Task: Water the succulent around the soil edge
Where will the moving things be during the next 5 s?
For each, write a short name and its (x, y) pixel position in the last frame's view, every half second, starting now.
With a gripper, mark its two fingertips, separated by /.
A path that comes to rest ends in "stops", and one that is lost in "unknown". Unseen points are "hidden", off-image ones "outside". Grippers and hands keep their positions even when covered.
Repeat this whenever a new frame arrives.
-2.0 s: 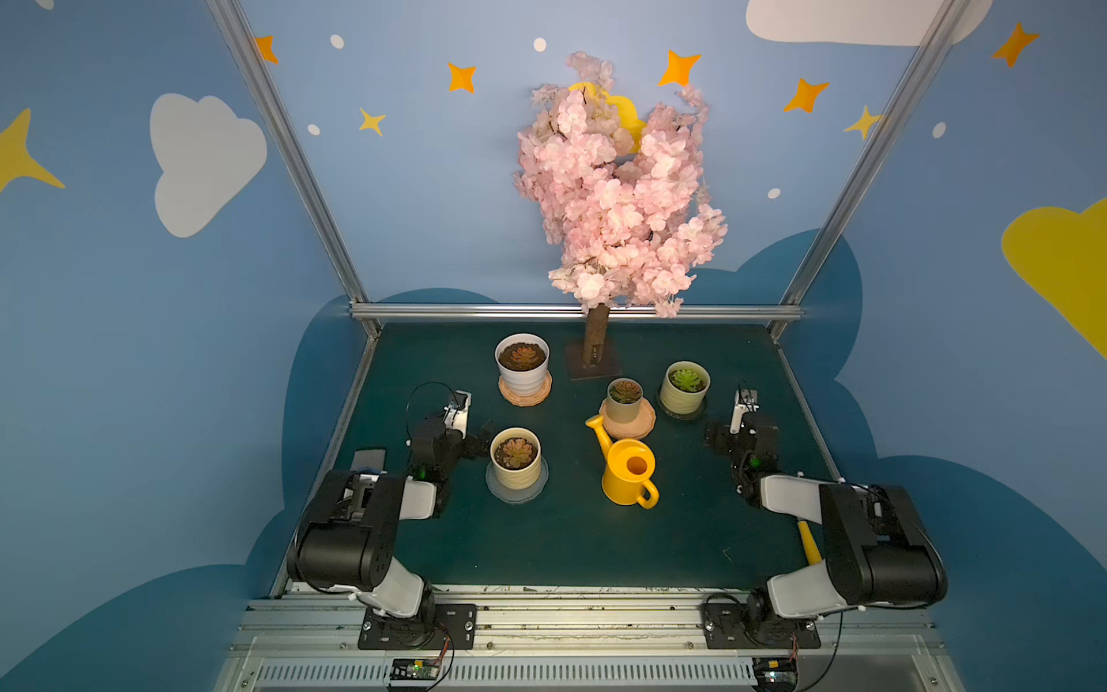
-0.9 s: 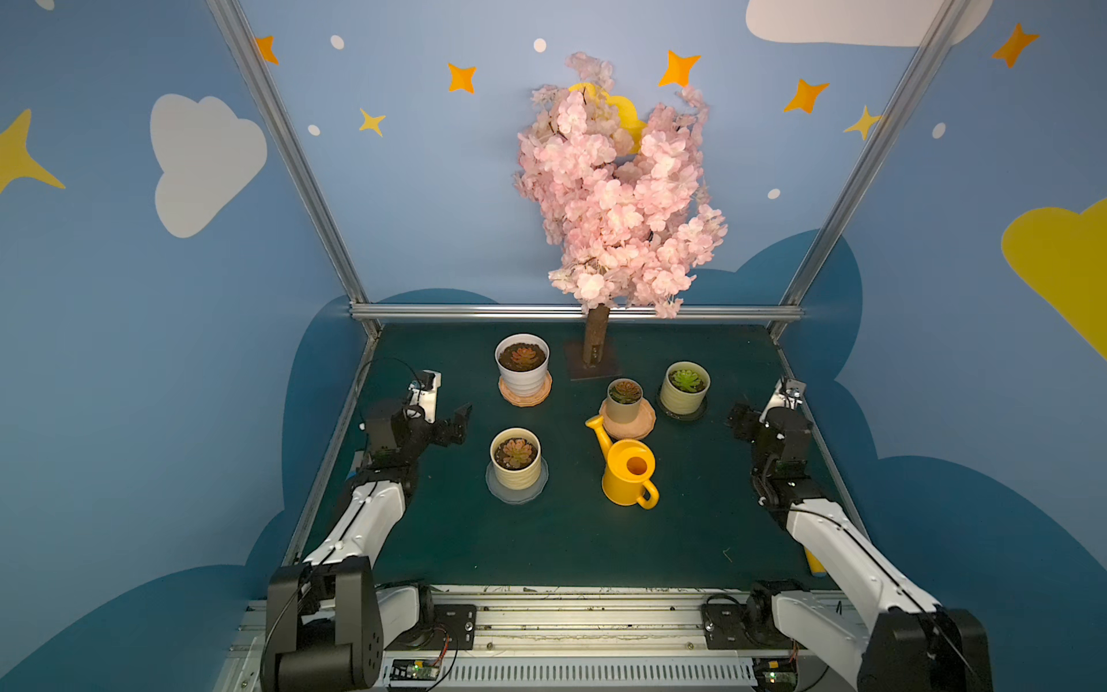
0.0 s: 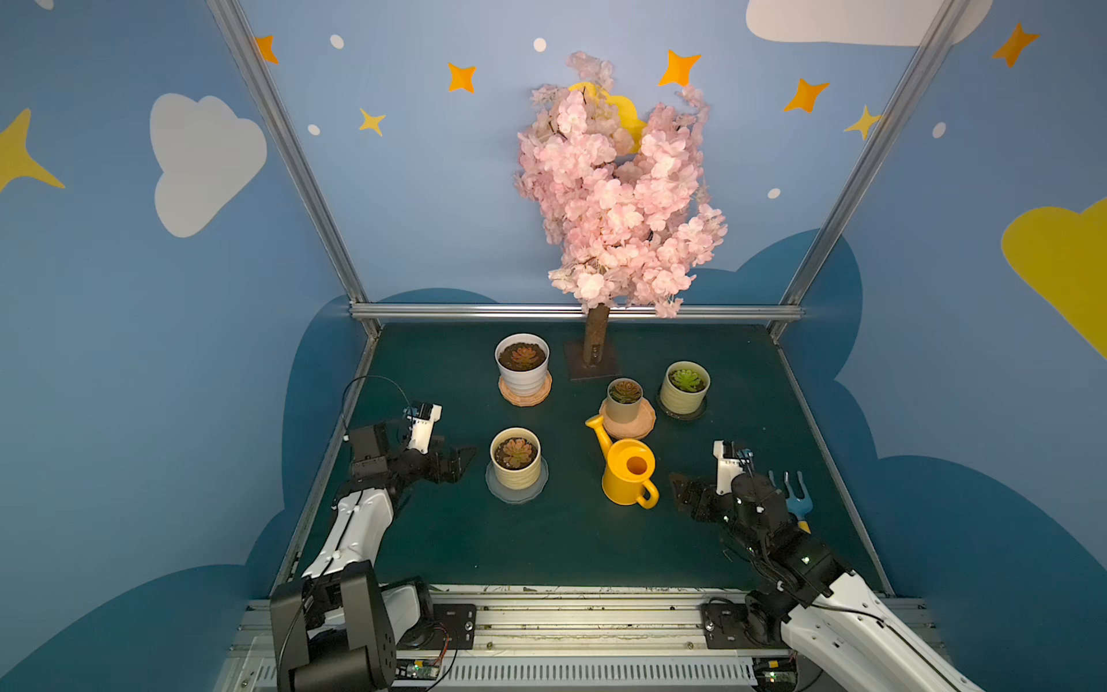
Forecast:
yellow watering can: (626, 469) (626, 469) (620, 468) (613, 467) (605, 479) (597, 499) (593, 509) (592, 512) (590, 511) stops
right gripper: (673, 497)/(671, 474) (643, 507)/(657, 491) (637, 504)/(649, 492) (630, 501)/(640, 493) (625, 508)/(633, 501) (620, 522)/(627, 514) (618, 528)/(625, 519) (619, 528)/(626, 519) (618, 525)/(625, 516) (617, 520)/(624, 511) (616, 515)/(623, 507)

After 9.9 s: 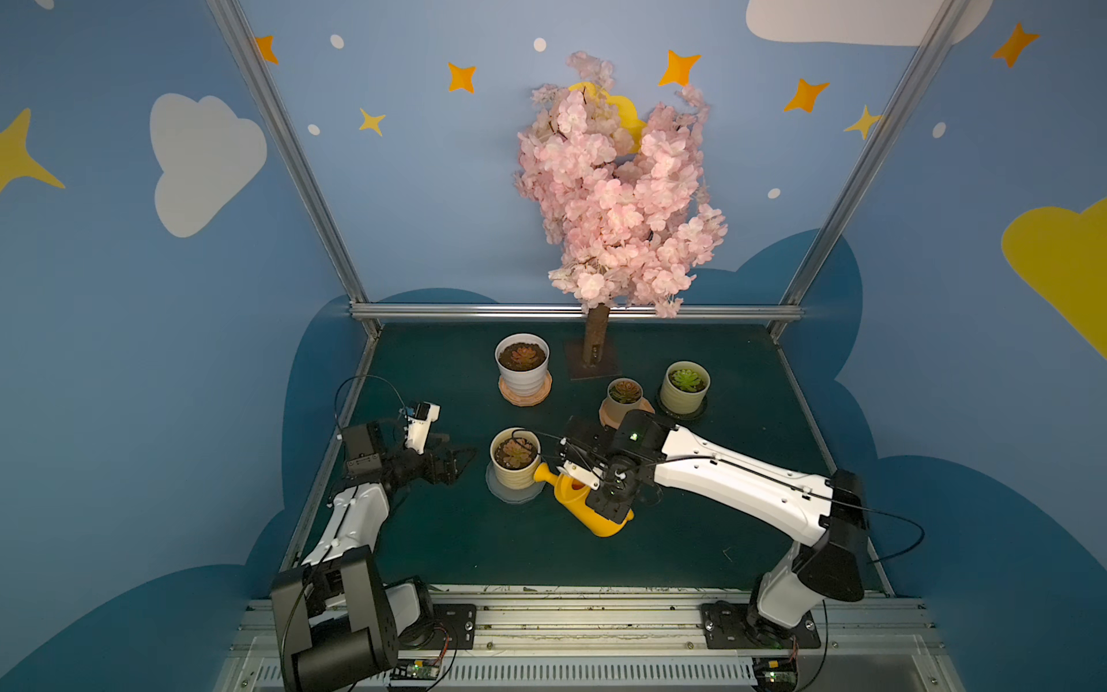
yellow watering can: (588, 502) (588, 503) (589, 503) (587, 502) (585, 502) (593, 484) (594, 468) (595, 462) (592, 453) (585, 440) (579, 429)
right gripper: (617, 512)/(624, 503) (617, 513)/(624, 505) (619, 513)/(626, 505) (616, 511)/(623, 502) (614, 515)/(621, 506) (620, 510)/(626, 501) (615, 499)/(623, 492) (612, 496)/(621, 489) (609, 488)/(618, 481) (604, 473)/(613, 465) (599, 457)/(608, 448)

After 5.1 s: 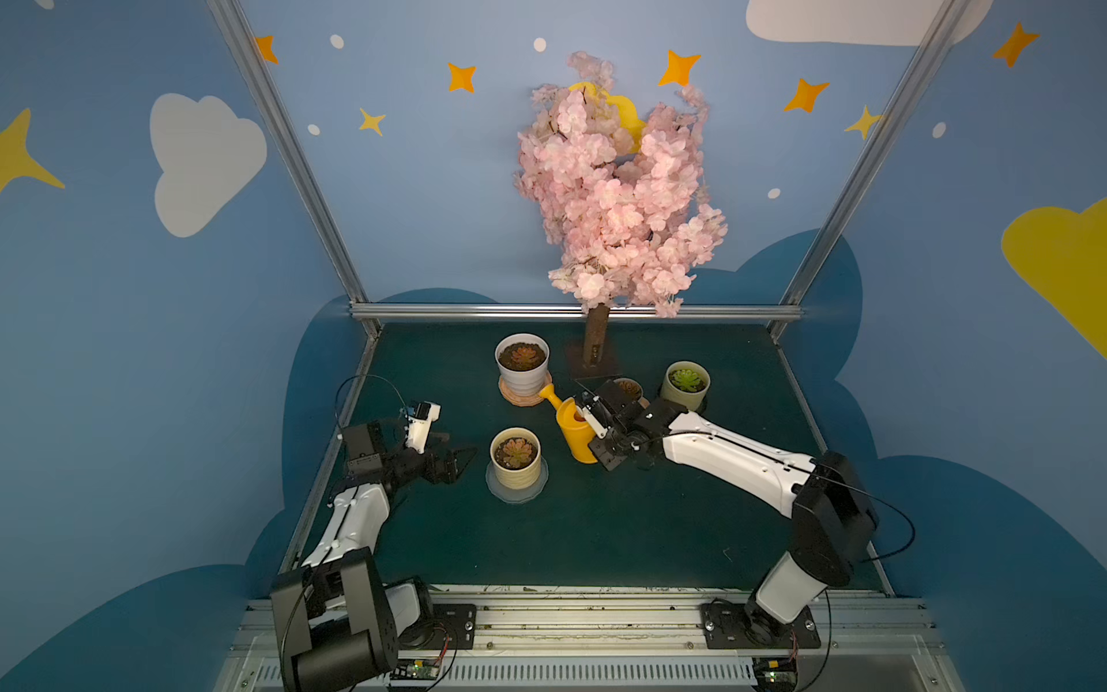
right gripper: (598, 453)/(607, 445) (597, 443)/(605, 434) (597, 436)/(605, 427) (597, 427)/(604, 419) stops

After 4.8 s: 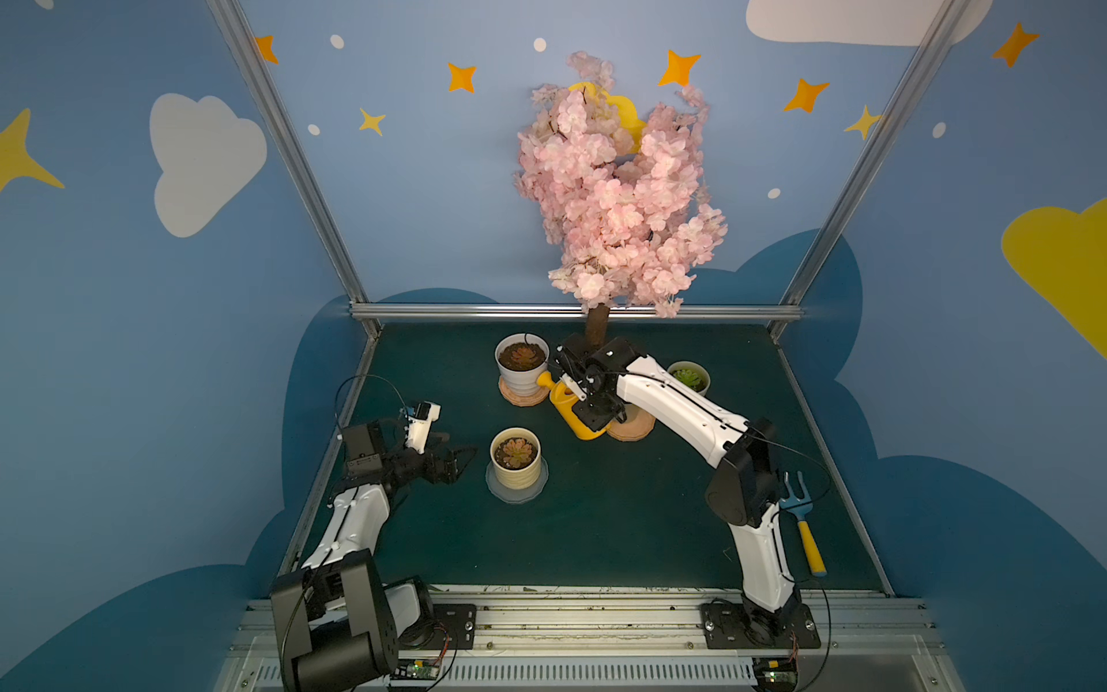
yellow watering can: (576, 407) (576, 407) (576, 407) (576, 407) (576, 407) (576, 407) (577, 410) (585, 416) (614, 426) (645, 441) (667, 456)
right gripper: (600, 420)/(607, 412) (600, 420)/(607, 412) (600, 420)/(607, 412) (600, 420)/(607, 412) (600, 420)/(607, 412) (600, 420)/(607, 412) (601, 424)/(608, 415) (607, 434)/(614, 425) (633, 457)/(641, 449) (659, 480)/(668, 473) (675, 494)/(685, 489)

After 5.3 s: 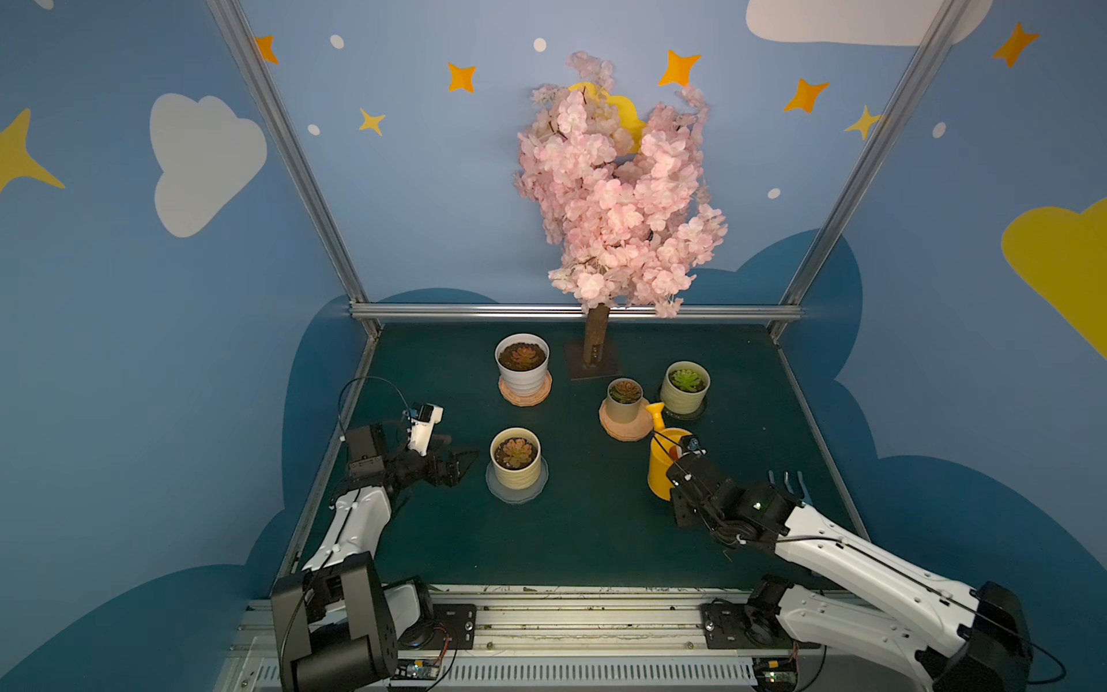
right gripper: (675, 497)/(685, 491) (672, 494)/(682, 488) (672, 491)/(683, 485) (674, 488)/(684, 481) (676, 483)/(686, 476) (679, 478)/(689, 471) (680, 475)/(691, 468) stops

